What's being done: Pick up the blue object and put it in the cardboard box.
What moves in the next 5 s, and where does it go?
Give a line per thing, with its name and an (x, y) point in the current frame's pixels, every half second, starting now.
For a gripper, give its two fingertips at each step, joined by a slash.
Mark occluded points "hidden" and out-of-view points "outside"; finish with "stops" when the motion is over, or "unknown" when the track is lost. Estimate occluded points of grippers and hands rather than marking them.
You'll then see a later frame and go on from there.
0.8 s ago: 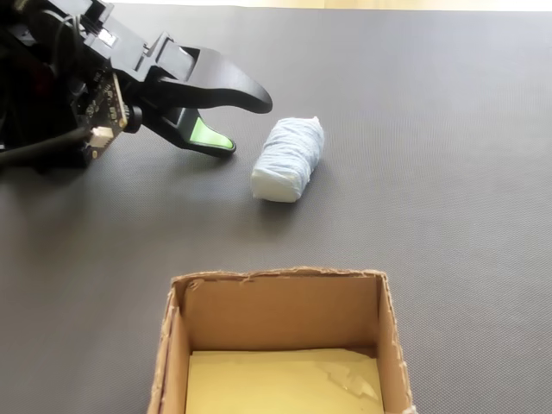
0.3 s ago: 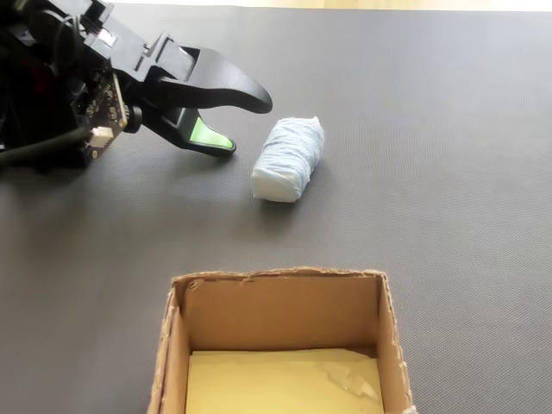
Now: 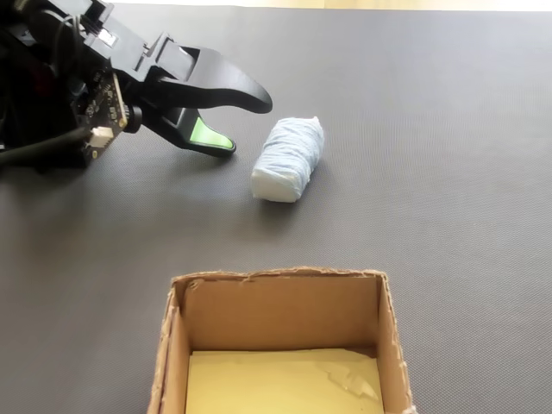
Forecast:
light blue yarn spool: (288, 160) (288, 160) (288, 160) (289, 160) (291, 161) (291, 161) (293, 161) (305, 151) (274, 120) (255, 90) (268, 173)
black robot gripper: (268, 107)/(233, 149) (268, 107)/(233, 149) (264, 121)/(223, 155) (266, 134)/(219, 159) (292, 139)/(236, 156) (314, 148)/(253, 159) (328, 159)/(273, 168) (335, 146)/(288, 163) (303, 110)/(260, 141) (285, 79)/(260, 122) (298, 175)/(277, 208)

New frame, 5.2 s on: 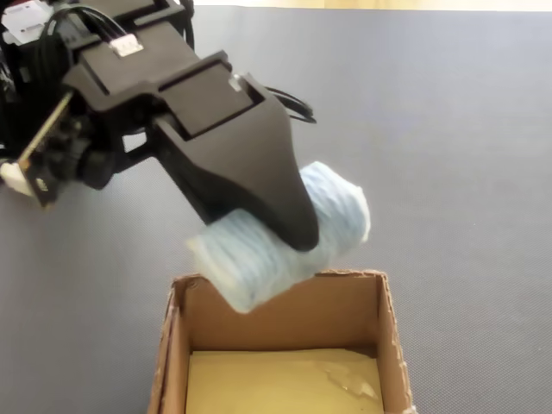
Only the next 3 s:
light blue yarn spool: (279, 235) (276, 333) (276, 375) stops
black robot gripper: (309, 246)/(283, 270) (299, 277)/(280, 297) (318, 188)/(296, 224) (322, 77)/(294, 132) (295, 90)/(261, 137) (260, 130)/(228, 170) (262, 126)/(228, 166)

